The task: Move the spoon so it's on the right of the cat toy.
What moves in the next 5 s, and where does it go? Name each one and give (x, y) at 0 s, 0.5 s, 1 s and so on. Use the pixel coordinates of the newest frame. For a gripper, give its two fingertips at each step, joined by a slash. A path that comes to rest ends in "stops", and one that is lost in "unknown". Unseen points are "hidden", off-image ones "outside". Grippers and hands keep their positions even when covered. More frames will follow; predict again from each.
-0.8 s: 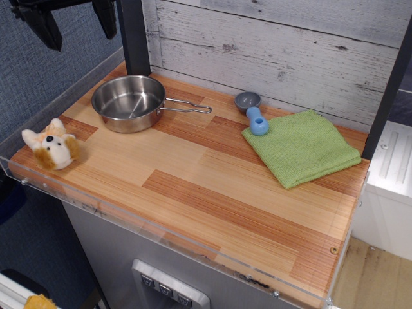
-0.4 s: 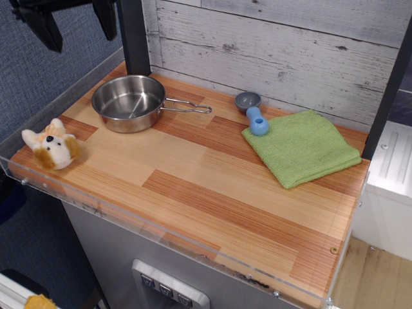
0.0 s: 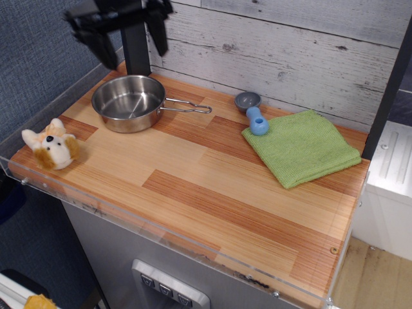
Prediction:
gray spoon with blue handle: (252, 113) (252, 113) (251, 113) (249, 114) (247, 115) (243, 85) (178, 64) (141, 99) (104, 133) (95, 151) (100, 154)
black robot gripper: (113, 69)/(163, 55) (168, 93)/(216, 85) (211, 112)/(252, 108) (234, 124)/(261, 122) (236, 127)/(260, 126) (233, 98)/(256, 96) (167, 75)/(192, 72) (128, 110)/(152, 109) (89, 145)/(111, 146) (79, 162)/(100, 164) (85, 165)/(106, 168)

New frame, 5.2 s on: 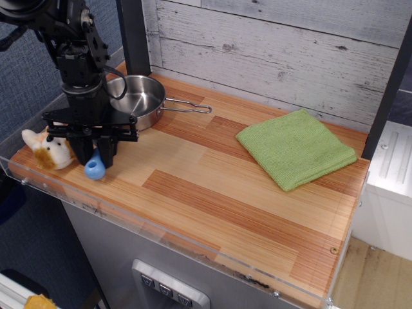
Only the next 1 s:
black robot gripper: (86, 165)/(107, 167) (78, 149)/(111, 150) (71, 134)/(116, 134)

